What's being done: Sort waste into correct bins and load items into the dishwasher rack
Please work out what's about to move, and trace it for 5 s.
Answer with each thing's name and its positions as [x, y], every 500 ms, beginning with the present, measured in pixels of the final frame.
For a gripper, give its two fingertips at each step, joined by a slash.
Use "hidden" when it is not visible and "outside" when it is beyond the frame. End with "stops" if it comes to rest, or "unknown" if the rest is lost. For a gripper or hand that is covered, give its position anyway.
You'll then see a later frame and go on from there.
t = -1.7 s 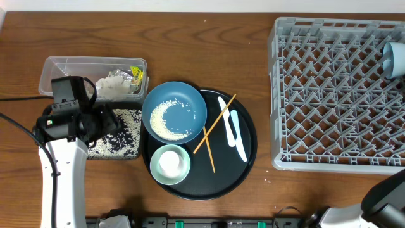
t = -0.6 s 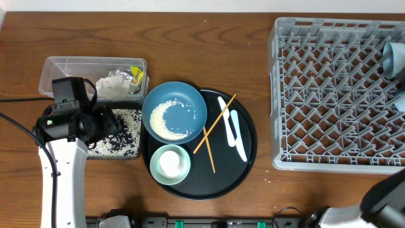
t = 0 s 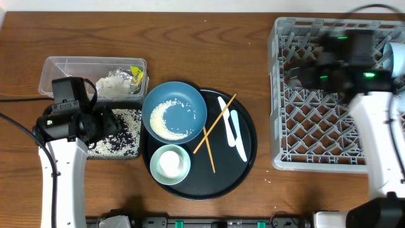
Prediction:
pink cup: [170, 163] [170, 163] hidden hidden [169, 163] [178, 145] [236, 97] [344, 71] [393, 84] [396, 92] [390, 91]
robot's right gripper: [276, 74]/[306, 75] [196, 134]/[217, 112] [170, 170]/[183, 143] [166, 174]/[177, 150] [167, 166]/[174, 151] [170, 158]/[178, 144] [237, 87]/[252, 78] [358, 58]/[378, 60] outside outside [395, 78]/outside

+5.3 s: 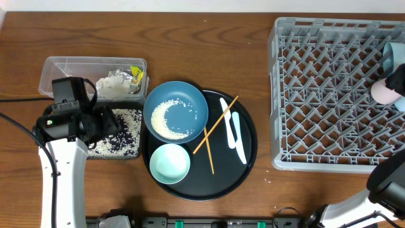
pink cup: [387, 91] [385, 94] [383, 97] [382, 100] stops
mint green bowl: [170, 164] [170, 164] [170, 164] [170, 164] [170, 164] [170, 164] [170, 164] [176, 164] [188, 165] [200, 157] [214, 147]
wooden chopstick: [206, 139] [206, 139] [206, 139] [206, 139] [206, 139] [206, 139] [206, 139] [207, 137] [208, 135] [209, 134] [211, 132]
white plastic knife: [228, 123] [228, 123] [228, 123] [228, 123] [228, 123] [228, 123] [228, 123] [226, 120] [223, 116] [221, 114] [219, 113]
light blue plastic knife: [239, 137] [239, 137] [239, 137] [239, 137] [239, 137] [239, 137] [239, 137] [238, 133] [237, 126] [237, 123] [236, 121]
robot's right gripper: [393, 81]/outside [390, 80]/outside [363, 68]/[384, 77] [253, 94]/[273, 89] [194, 147]/[210, 133] [182, 159]/[197, 147] [185, 161]/[193, 156] [187, 159]/[187, 159] [202, 156]/[202, 156] [231, 114]/[231, 114] [232, 123]/[232, 123]

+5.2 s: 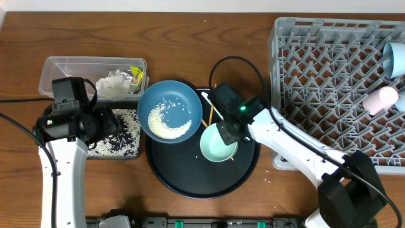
mint green bowl: [219, 142] [221, 146] [222, 148] [221, 143] [266, 88] [332, 20] hidden [388, 46] [385, 48] [367, 51] [361, 53]
robot's right gripper: [234, 131]/[234, 131] [237, 137]/[238, 137] [235, 140]/[240, 137] [238, 141]/[238, 141] [278, 60]/[278, 60] [395, 13]/[395, 13] outside outside [397, 42]/[397, 42] [369, 47]/[383, 42] [337, 57]/[366, 51]

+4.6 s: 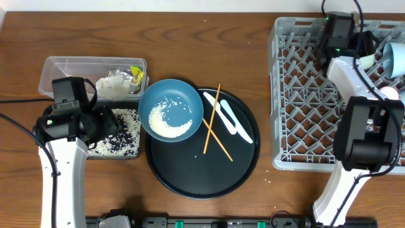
blue plate: [171, 110] [171, 110] [171, 110] [171, 110] [171, 110] [170, 112] [169, 115] [168, 118] [169, 118] [170, 119] [156, 111]
robot's left gripper: [91, 134]/[112, 121] [91, 134]/[112, 121] [91, 134]/[112, 121] [138, 109]/[161, 106] [186, 117]/[206, 121] [194, 126]/[207, 130] [200, 127]/[202, 128] [199, 128]/[200, 128] [200, 125]/[200, 125] [199, 128]/[200, 128] [196, 116]/[197, 116]
robot's right gripper: [359, 48]/[380, 42] [332, 57]/[362, 51] [273, 63]/[295, 58] [254, 86]/[274, 80] [267, 88]/[292, 84] stops

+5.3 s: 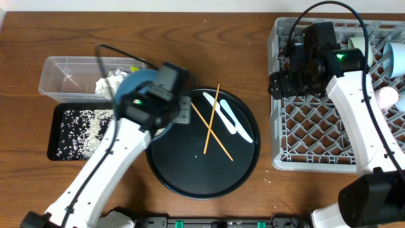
blue plate: [146, 104] [121, 111] [109, 109] [105, 95] [107, 87] [108, 87] [106, 91] [104, 94] [106, 96] stops
robot's left gripper: [177, 106]/[178, 106] [147, 100]/[148, 100] [122, 93]/[123, 92] [104, 83]/[104, 83] [104, 79]/[104, 79] [104, 79]/[104, 79] [104, 82]/[104, 82] [99, 82]/[99, 82] [99, 83]/[99, 83] stops

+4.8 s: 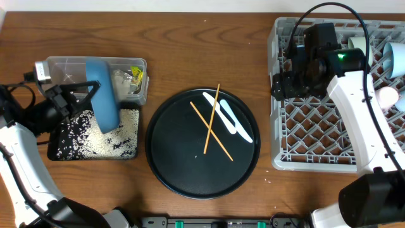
blue plate: [103, 95] [115, 97] [157, 101] [189, 107] [200, 117] [202, 119] [202, 119] [202, 119] [203, 118] [236, 73] [327, 22]
robot's left gripper: [98, 85]/[98, 84] [115, 88]/[115, 88] [185, 95]/[185, 95] [219, 115]/[220, 115] [210, 118]/[225, 125] [141, 109]/[160, 109] [116, 112]/[137, 107] stops
robot's right gripper: [273, 92]/[298, 89] [273, 93]/[298, 89] [273, 93]/[299, 90] [273, 93]/[299, 90] [272, 92]/[299, 89] [246, 90]/[273, 82] [220, 102]/[244, 93] [227, 111]/[236, 108] [230, 111]/[230, 111] [259, 58]/[259, 58] [367, 15]/[367, 15]

